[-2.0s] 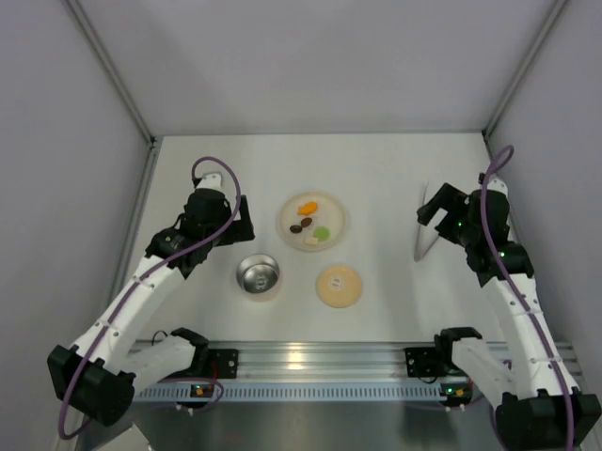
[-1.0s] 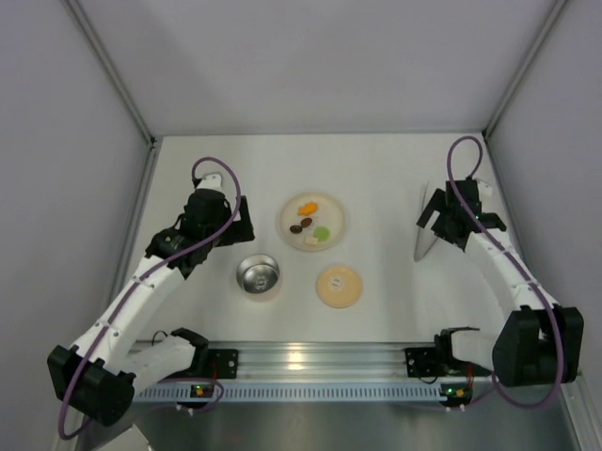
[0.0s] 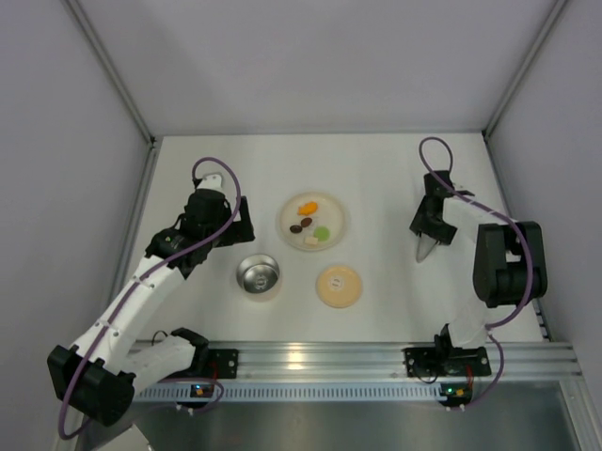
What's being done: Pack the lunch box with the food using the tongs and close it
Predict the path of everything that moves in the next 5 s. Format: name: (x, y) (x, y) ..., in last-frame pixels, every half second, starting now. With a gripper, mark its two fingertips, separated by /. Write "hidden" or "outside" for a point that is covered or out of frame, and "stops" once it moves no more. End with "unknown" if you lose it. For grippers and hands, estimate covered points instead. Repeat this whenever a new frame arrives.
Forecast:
metal tongs: (432, 225) (433, 222) (436, 213) (420, 219) (373, 228) (344, 220) (326, 215) (321, 216) (319, 216) (317, 213) (318, 209)
right gripper: (416, 232)/(448, 243) (422, 230)/(445, 239) (427, 225)/(449, 234) (416, 235)/(438, 241) (377, 246)/(395, 241) (346, 235)/(366, 230) (327, 228)/(348, 223) (321, 228)/(342, 224) (318, 228)/(339, 224) (316, 224)/(337, 221) (319, 220)/(339, 218)

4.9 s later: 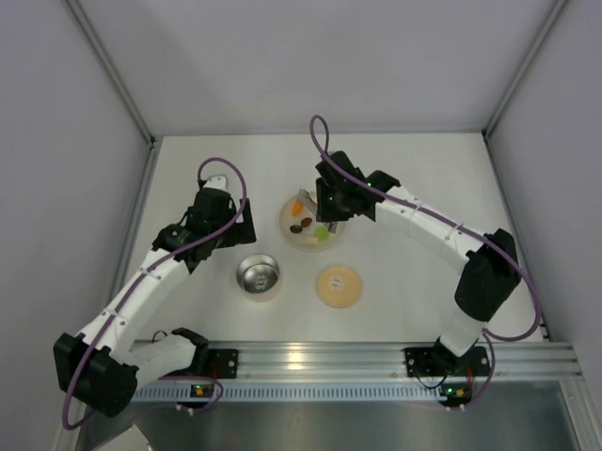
metal tongs: (318, 210) (318, 205) (321, 208) (315, 241) (308, 273) (299, 274) (301, 256) (315, 241) (317, 232) stops
orange fish-shaped food piece: (298, 205) (297, 197) (294, 195) (278, 230) (272, 269) (270, 277) (269, 279) (266, 282) stops
left gripper: (198, 241)/(253, 240) (198, 241)/(253, 240) (198, 241)/(253, 240) (196, 241)/(250, 238) (190, 242)/(244, 233) stops
right gripper: (319, 221)/(339, 218) (321, 218)/(340, 214) (326, 222)/(345, 217) (325, 256)/(342, 249) (318, 287)/(334, 279) (308, 287)/(326, 279) (307, 272)/(326, 263) (314, 257)/(336, 250) (314, 247)/(336, 241) stops

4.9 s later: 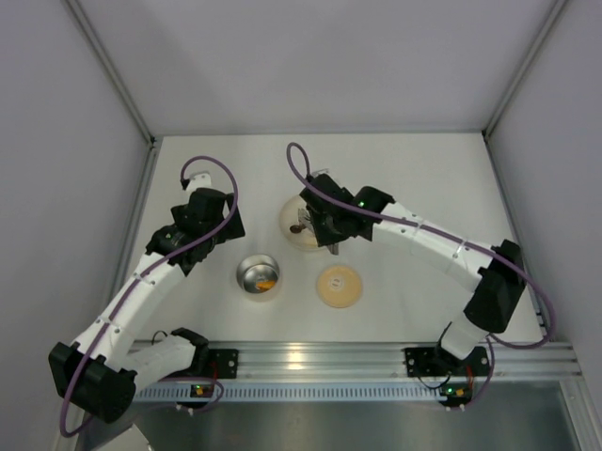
metal tongs: (318, 230) (292, 255) (285, 265) (294, 256) (308, 241) (309, 240) (309, 239) (308, 233) (299, 229) (278, 261) (284, 260)
brown oval food piece: (305, 218) (267, 245) (251, 262) (250, 270) (254, 276) stops
dark brown oval food piece: (295, 228) hidden hidden hidden (295, 228) (296, 232) (297, 237) (296, 231) (282, 224) (256, 256) (267, 268)
right gripper: (319, 245)/(339, 240) (302, 275)/(319, 265) (295, 286)/(314, 274) (300, 274)/(320, 264) (308, 256)/(330, 249) (308, 254)/(329, 247) (308, 253)/(327, 247) (308, 249)/(328, 243) (306, 249)/(324, 243) (289, 282)/(307, 272) (291, 281)/(313, 270)

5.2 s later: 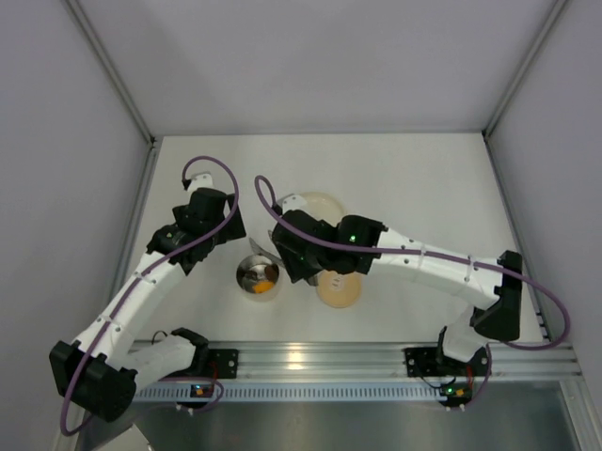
metal tongs: (286, 259) (331, 239) (329, 250) (327, 249) (323, 247) (309, 247) (289, 271) (305, 255) (331, 232) (336, 236) (335, 240)
cream rectangular food piece: hidden (311, 241) (311, 241) (311, 240) (308, 237) (291, 236) (264, 263) (268, 277) stops
right gripper: (293, 281)/(315, 270) (329, 259)/(353, 250) (329, 269)/(352, 261) (328, 267)/(349, 260) (326, 263)/(345, 257) (316, 265)/(335, 257) (301, 290)/(318, 279) (311, 276)/(333, 266) (330, 253)/(355, 245) (334, 253)/(359, 246) (334, 257)/(356, 250)

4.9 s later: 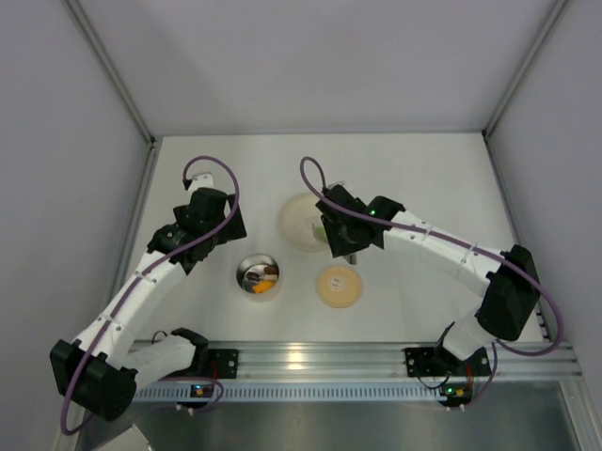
metal tongs: (335, 240) (335, 241) (325, 230) (290, 256) (281, 267) (301, 254) (351, 227) (395, 215) (399, 222) stops
green round food slice: (322, 233) (323, 232) (314, 219) (271, 244) (263, 260) (269, 268) stops
right gripper: (334, 256)/(356, 250) (336, 257)/(356, 251) (328, 246)/(348, 240) (301, 277)/(319, 267) (291, 289)/(311, 277) (307, 277)/(331, 264) (349, 244)/(376, 238) (383, 224)/(414, 228) (385, 229)/(421, 235) (359, 268)/(384, 263) (332, 289)/(356, 281)

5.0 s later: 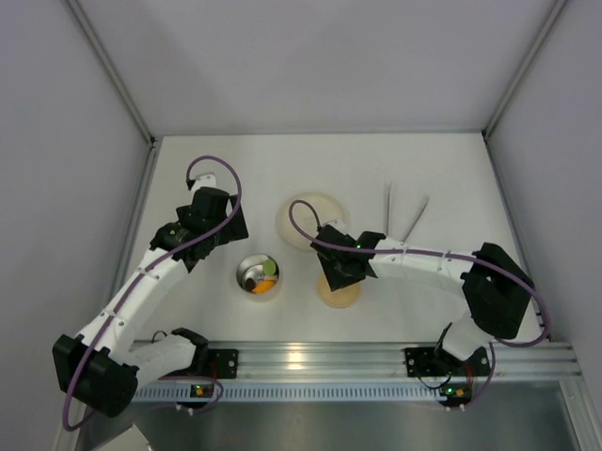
round tan lid: (339, 286) (339, 286) (339, 286) (339, 286) (339, 286) (339, 286) (339, 285) (335, 272) (306, 245) (272, 257) (257, 269)
left gripper: (191, 243)/(245, 235) (191, 243)/(245, 235) (191, 243)/(245, 235) (191, 243)/(245, 235) (191, 243)/(245, 235) (191, 243)/(245, 235) (191, 243)/(245, 235) (185, 243)/(239, 233) (170, 246)/(224, 227) (161, 249)/(215, 225) (160, 250)/(214, 225)
right gripper: (332, 289)/(356, 281) (325, 288)/(350, 279) (327, 286)/(347, 280) (330, 287)/(345, 281) (331, 285)/(345, 281) (332, 284)/(344, 280) (333, 283)/(343, 280) (330, 270)/(340, 267) (302, 244)/(312, 241) (268, 253)/(278, 250) (251, 262)/(262, 259)

